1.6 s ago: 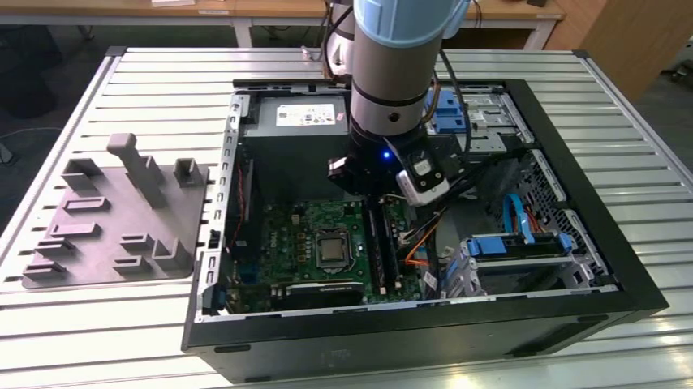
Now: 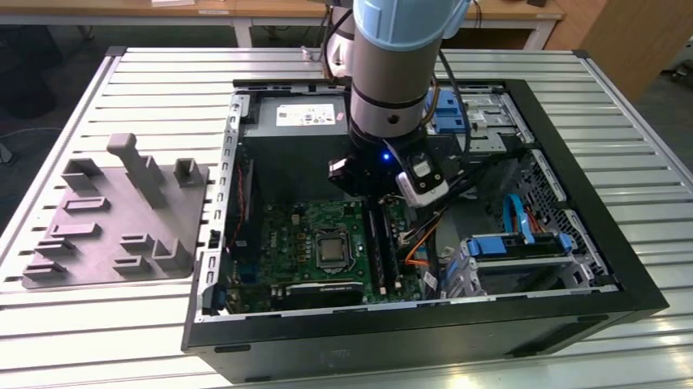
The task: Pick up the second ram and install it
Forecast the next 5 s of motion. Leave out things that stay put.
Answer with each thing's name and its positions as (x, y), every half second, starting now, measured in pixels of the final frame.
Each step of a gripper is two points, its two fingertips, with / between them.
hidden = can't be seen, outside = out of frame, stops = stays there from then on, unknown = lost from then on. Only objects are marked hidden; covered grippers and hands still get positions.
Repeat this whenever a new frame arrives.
gripper: (376, 212)/(375, 212) (376, 210)/(376, 210) (377, 203)/(377, 203) (377, 202)/(377, 202) (378, 207)/(378, 207) (379, 212)/(379, 212) (380, 218)/(380, 218) (381, 225)/(381, 225) (382, 232)/(381, 232) (384, 243)/(383, 243) (384, 245)/(384, 245)

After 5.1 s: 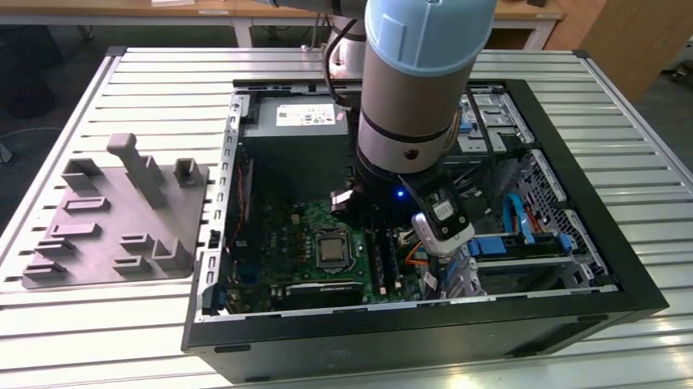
gripper: (384, 246)/(384, 246) (385, 252)/(385, 252) (387, 260)/(386, 260) (390, 264)/(389, 264) (390, 265)/(390, 265) (390, 267)/(390, 267) stops

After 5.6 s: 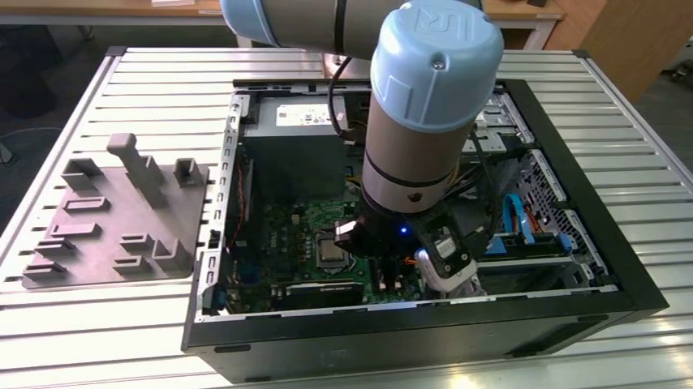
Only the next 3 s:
gripper: (387, 271)/(387, 271) (389, 264)/(389, 264) (390, 259)/(390, 259) (390, 251)/(390, 251) (390, 244)/(390, 244) (392, 237)/(391, 237) (392, 235)/(392, 235)

